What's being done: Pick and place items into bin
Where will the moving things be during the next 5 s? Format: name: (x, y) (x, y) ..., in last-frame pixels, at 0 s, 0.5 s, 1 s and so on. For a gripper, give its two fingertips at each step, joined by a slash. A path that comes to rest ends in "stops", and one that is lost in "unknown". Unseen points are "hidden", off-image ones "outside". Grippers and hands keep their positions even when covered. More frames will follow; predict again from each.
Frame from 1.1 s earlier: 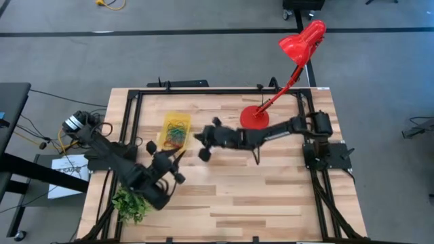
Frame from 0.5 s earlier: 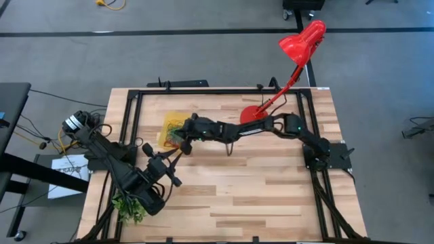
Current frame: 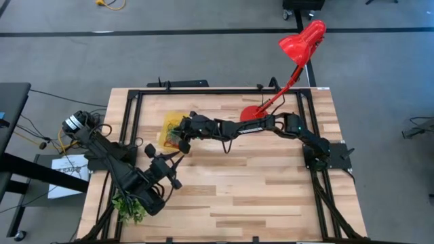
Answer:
robot's left gripper: (181, 151)/(184, 155) (181, 149)/(184, 153) (181, 147)/(183, 150) (170, 138)/(173, 142) (149, 122)/(152, 125) (165, 139)/(167, 141) (172, 134)/(174, 137) (169, 135)/(170, 138) (170, 135)/(171, 138) (172, 140)/(173, 143) (169, 151)/(169, 155)
robot's right gripper: (172, 132)/(173, 130) (178, 137)/(179, 133) (185, 137)/(187, 131) (233, 147)/(235, 140) (279, 171)/(280, 163) (272, 165)/(272, 157) (274, 171)/(272, 165) (284, 167)/(280, 161) (278, 163)/(276, 156) (275, 159)/(273, 152) (275, 159)/(273, 153)

